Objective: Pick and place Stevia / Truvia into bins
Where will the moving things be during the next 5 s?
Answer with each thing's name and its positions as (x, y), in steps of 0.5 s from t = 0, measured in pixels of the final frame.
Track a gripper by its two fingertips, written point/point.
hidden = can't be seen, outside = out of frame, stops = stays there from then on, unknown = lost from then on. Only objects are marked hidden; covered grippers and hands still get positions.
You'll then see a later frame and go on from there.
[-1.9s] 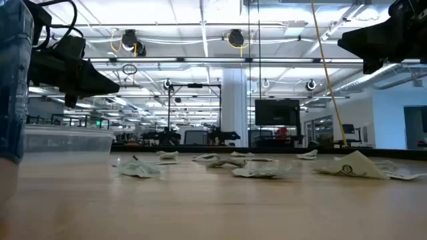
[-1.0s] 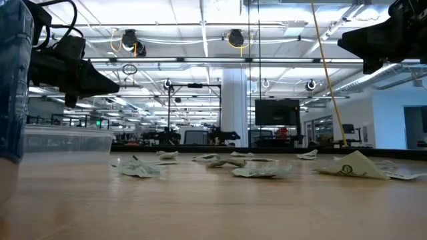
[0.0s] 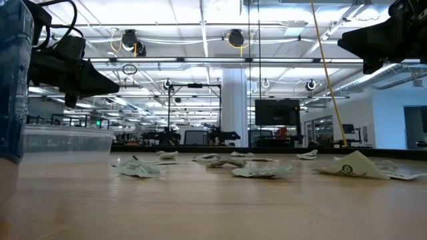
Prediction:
green sweetener packet: (310, 154) (310, 154) (310, 154) (310, 154) (310, 154) (310, 154) (310, 154) (310, 154) (310, 155) (306, 154) (239, 92)
robot's left gripper: (119, 89)/(120, 87) (119, 90)/(119, 88) (120, 86)/(120, 84) (113, 106)/(114, 104) (125, 55)/(126, 52) (141, 39)/(143, 37) (150, 51)/(151, 50) (150, 51)/(151, 50) (151, 50)/(152, 49) (150, 53)/(152, 52) (150, 54)/(151, 53)
robot's right gripper: (344, 40)/(340, 45) (344, 40)/(340, 45) (344, 34)/(340, 40) (336, 49)/(335, 53) (331, 35)/(334, 36) (305, 84)/(309, 84) (308, 132)/(313, 132) (309, 146)/(319, 147) (315, 154)/(321, 154) (307, 154)/(308, 154) (255, 58)/(255, 58)

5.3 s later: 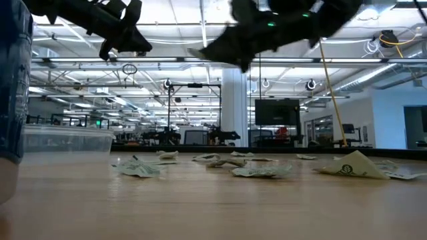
green sweetener packet: (199, 54) (145, 84) (92, 113) (82, 150) (77, 157) stops
robot's left gripper: (151, 48)/(153, 47) (152, 48)/(153, 47) (153, 48)/(154, 47) (148, 62)/(149, 60) (144, 96)/(146, 94) (165, 128)/(167, 126) (166, 142)/(168, 141) (157, 145)/(159, 143) (157, 144)/(159, 143) (157, 149)/(160, 148) (157, 153)/(160, 152)
robot's right gripper: (195, 57)/(195, 57) (109, 68)/(109, 68) (102, 107)/(104, 108) (103, 92)/(108, 96) (207, 58)/(209, 58) (285, 60)/(286, 61) (289, 61)/(290, 62) (288, 55)/(289, 57) (287, 47)/(288, 48) stops

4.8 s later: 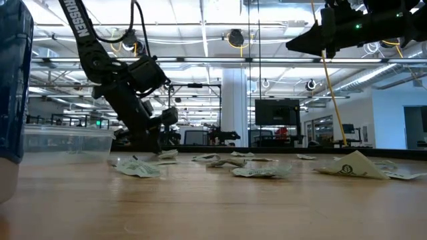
pale yellow sweetener packet: (168, 153) (167, 152) (169, 153) (171, 154) (172, 153) (174, 153) (176, 154) (177, 154) (176, 145) (136, 125) (71, 103)
robot's left gripper: (159, 152)/(161, 151) (156, 154)/(158, 153) (164, 152)/(164, 152) (171, 146)/(172, 145) (157, 153)/(166, 152) (156, 154)/(161, 153) (167, 149)/(172, 147) (168, 154)/(176, 152) (172, 153)/(173, 153) (152, 106)/(152, 106) (76, 109)/(76, 109)

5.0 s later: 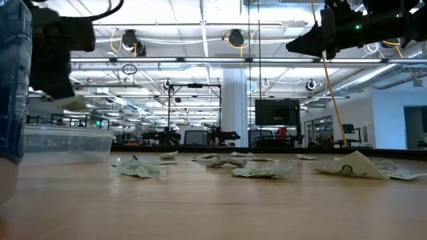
pale yellow sweetener packet: (71, 103) (52, 137) (41, 158) stops
green sweetener packet: (306, 157) (306, 157) (306, 157) (306, 157) (306, 157) (306, 157) (306, 157) (299, 153) (228, 43) (160, 73) (93, 102)
robot's left gripper: (76, 109)/(76, 109) (32, 149)/(32, 149) (36, 149)/(36, 150) (60, 131)/(61, 129) (119, 71)/(120, 64) (127, 64)/(127, 57) (127, 64)/(127, 57) (128, 64)/(129, 58) (131, 57)/(136, 54) (132, 48)/(138, 45) (136, 47)/(142, 44)
robot's right gripper: (287, 46)/(288, 48) (287, 47)/(288, 49) (287, 50)/(289, 52) (282, 84)/(284, 86) (290, 137)/(292, 137) (302, 151)/(305, 151) (308, 160)/(311, 160) (296, 151)/(296, 151) (222, 44)/(222, 44) (131, 58)/(132, 58) (94, 99)/(94, 99)

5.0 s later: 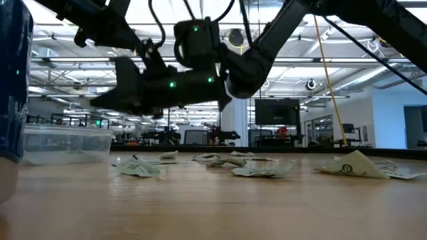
green sweetener packet: (89, 104) (94, 133) (94, 148) stops
green sweetener packet: (242, 155) (242, 155) (242, 155) (242, 155) (242, 155) (239, 152) (204, 124) (134, 86) (98, 111) (92, 133) (87, 149)
robot's left gripper: (136, 47)/(142, 44) (136, 47)/(142, 45) (135, 49)/(141, 47) (137, 50)/(142, 47) (133, 55)/(139, 53) (133, 56)/(138, 54) (133, 56)/(138, 54) (134, 49)/(140, 46) (135, 47)/(141, 45) (137, 53)/(142, 50) (142, 82)/(147, 79)
robot's right gripper: (94, 102)/(95, 102) (99, 100)/(106, 104) (163, 80)/(165, 82) (239, 128)/(240, 124) (248, 153)/(249, 150) (256, 166)/(257, 165) (222, 139)/(222, 139) (134, 90)/(134, 90) (97, 120)/(98, 120) (87, 101)/(92, 105) (181, 13)/(181, 17)

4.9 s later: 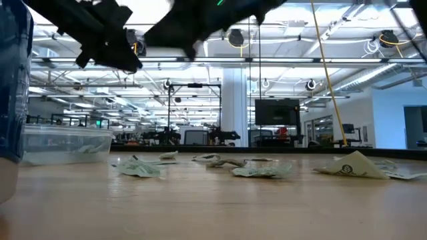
pale yellow sweetener packet: (169, 155) (169, 155) (169, 155) (169, 155) (168, 153) (128, 116) (69, 127) (47, 152) stops
green sweetener packet: (344, 160) (344, 160) (344, 160) (344, 160) (344, 160) (344, 160) (344, 160) (344, 160) (344, 160) (344, 160) (325, 143)
robot's left gripper: (137, 71)/(143, 67) (172, 108)/(178, 104) (169, 139)/(174, 137) (163, 155)/(166, 156) (164, 158)/(165, 159) (146, 102)/(146, 102) (63, 113)/(63, 113) (48, 133)/(48, 133) (124, 79)/(125, 78) (141, 71)/(142, 70) (142, 71)/(143, 70)
robot's right gripper: (145, 37)/(145, 41) (266, 28)/(266, 32) (284, 21)/(285, 24) (283, 29)/(284, 32) (284, 32)/(283, 36) (291, 52)/(290, 57) (299, 79)/(297, 82) (298, 108)/(296, 110) (324, 136)/(320, 136) (346, 165)/(342, 163) (323, 149)/(322, 149)

